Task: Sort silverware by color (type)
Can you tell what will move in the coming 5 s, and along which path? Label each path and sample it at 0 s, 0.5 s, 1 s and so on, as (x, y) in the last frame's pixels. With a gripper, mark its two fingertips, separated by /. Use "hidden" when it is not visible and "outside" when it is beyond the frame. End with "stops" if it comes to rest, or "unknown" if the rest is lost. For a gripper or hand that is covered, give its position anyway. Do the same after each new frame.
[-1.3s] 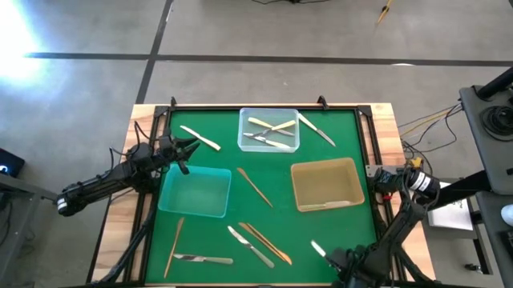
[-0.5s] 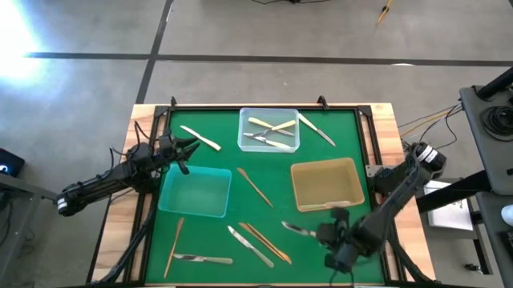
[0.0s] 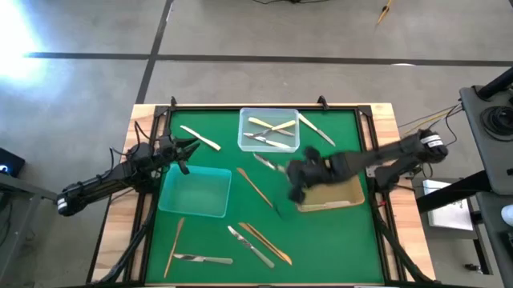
yellow-handled knife: (277, 167) (274, 156) (272, 145) (270, 134) stops
copper knife: (254, 186) (254, 186) (254, 186) (254, 186) (254, 186) (254, 186) (254, 186) (254, 186) (253, 190) (256, 179) (264, 171)
robot's right gripper: (289, 175)/(289, 173) (273, 128)/(274, 127) (269, 132)/(270, 130) (277, 139)/(282, 131) (265, 160)/(270, 154) (264, 176)/(269, 169) (266, 201)/(271, 194) (267, 204)/(271, 198) (268, 201)/(268, 200) (269, 190)/(269, 190) (280, 182)/(280, 182)

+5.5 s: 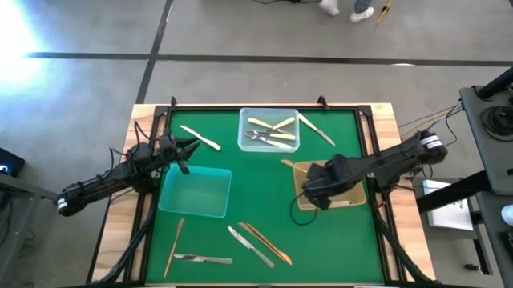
copper knife: (308, 173) (321, 170) (317, 169) (314, 167) (299, 161) (284, 154) (281, 150) (269, 143) (252, 141) (256, 110) (255, 109)
robot's left gripper: (198, 139)/(200, 142) (198, 139)/(200, 142) (198, 139)/(200, 142) (198, 139)/(200, 142) (198, 139)/(200, 142) (198, 139)/(200, 143) (192, 131)/(194, 132) (200, 136)/(199, 136) (224, 135)/(224, 137) (245, 129)/(246, 132) (257, 122)/(258, 124)
robot's right gripper: (325, 183)/(325, 183) (337, 185)/(337, 185) (330, 185)/(330, 185) (322, 179)/(322, 179) (302, 167)/(302, 166) (301, 168)/(302, 168) (297, 167)/(297, 166) (284, 160)/(284, 160) (267, 159)/(267, 158) (271, 132)/(271, 132) (267, 130)/(267, 130)

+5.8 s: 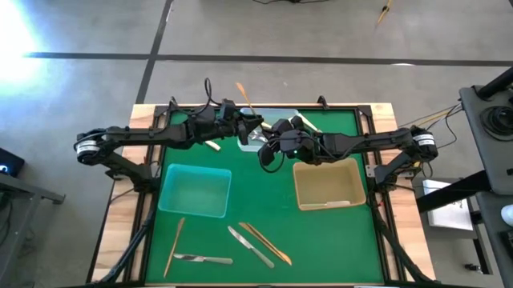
copper knife: (252, 109) hidden hidden hidden (205, 200) stops
robot's left gripper: (262, 115)/(263, 118) (261, 118)/(261, 118) (258, 119)/(258, 119) (207, 171)/(207, 171) (199, 188)/(200, 191) (213, 203)/(214, 207) (224, 258)/(222, 263) (225, 254)/(225, 260) (226, 263)/(225, 269) (228, 260)/(226, 265) (233, 255)/(232, 260)
robot's right gripper: (265, 131)/(265, 130) (264, 132)/(264, 131) (260, 139)/(265, 134) (288, 151)/(293, 145) (286, 158)/(290, 152) (288, 165)/(292, 159) (294, 167)/(297, 160) (300, 168)/(304, 161) stops

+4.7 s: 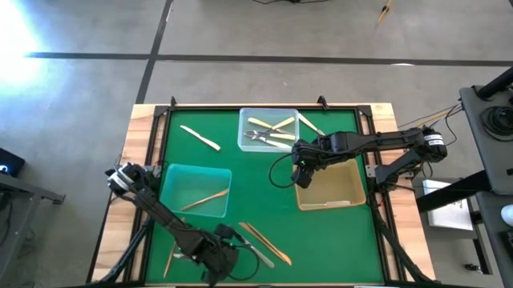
green-handled knife: (204, 258) (204, 257) (204, 257) (204, 256) hidden hidden hidden (319, 173) (318, 177) (317, 183) (316, 190)
robot's left gripper: (230, 257)/(228, 262) (232, 257)/(230, 262) (230, 261)/(229, 266) (228, 266)/(228, 267) (223, 253)/(223, 254) (239, 239)/(239, 239) (282, 181)/(283, 181) (321, 161)/(321, 162) (340, 170)/(340, 171) (334, 176)/(334, 177) (336, 176)/(337, 178)
robot's right gripper: (300, 168)/(304, 162) (300, 168)/(305, 162) (301, 168)/(305, 162) (302, 168)/(306, 162) (305, 170)/(309, 164) (315, 163)/(318, 156) (315, 173)/(317, 166) (327, 153)/(328, 146) (334, 148)/(334, 141) (332, 144)/(334, 137) (332, 144)/(334, 137)

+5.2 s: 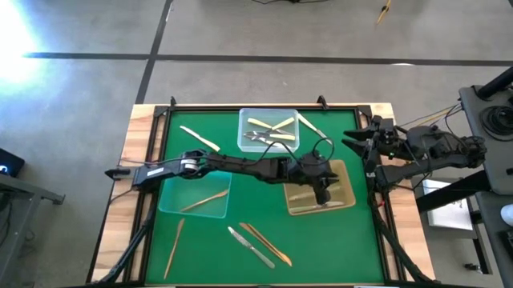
copper knife: (174, 246) (174, 246) (174, 246) (174, 246) (174, 246) (174, 246) (174, 246) (175, 247) (185, 251) (204, 243) (228, 211)
robot's left gripper: (339, 175)/(340, 178) (330, 192)/(329, 198) (251, 209)/(252, 215) (207, 246)/(211, 251) (192, 256)/(196, 259) (173, 253)/(178, 256) (168, 265)/(173, 268) (168, 264)/(173, 266) (173, 265)/(173, 266) (201, 267)/(201, 267) (222, 225)/(222, 225)
robot's right gripper: (332, 145)/(334, 138) (332, 148)/(334, 141) (334, 151)/(336, 144) (334, 152)/(337, 146) (331, 153)/(334, 148) (330, 158)/(334, 153) (326, 160)/(331, 156) stops

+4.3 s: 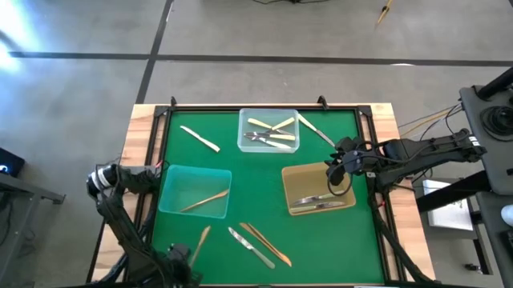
copper knife: (195, 255) (218, 224) (215, 201) (195, 183) (195, 187) (201, 195) stops
robot's left gripper: (189, 274)/(189, 274) (215, 247)/(215, 247) (208, 196)/(208, 196) (184, 194)/(184, 194) (185, 193)/(187, 195) (198, 168)/(200, 171) (204, 140)/(207, 142) (212, 136)/(214, 138) (216, 141)/(216, 144) (217, 145)/(216, 148) (219, 141)/(218, 145)
robot's right gripper: (325, 162)/(329, 157) (325, 161)/(329, 156) (325, 162)/(329, 156) (325, 161)/(329, 155) (325, 161)/(329, 155) (324, 156)/(329, 151) (324, 150)/(329, 146) stops

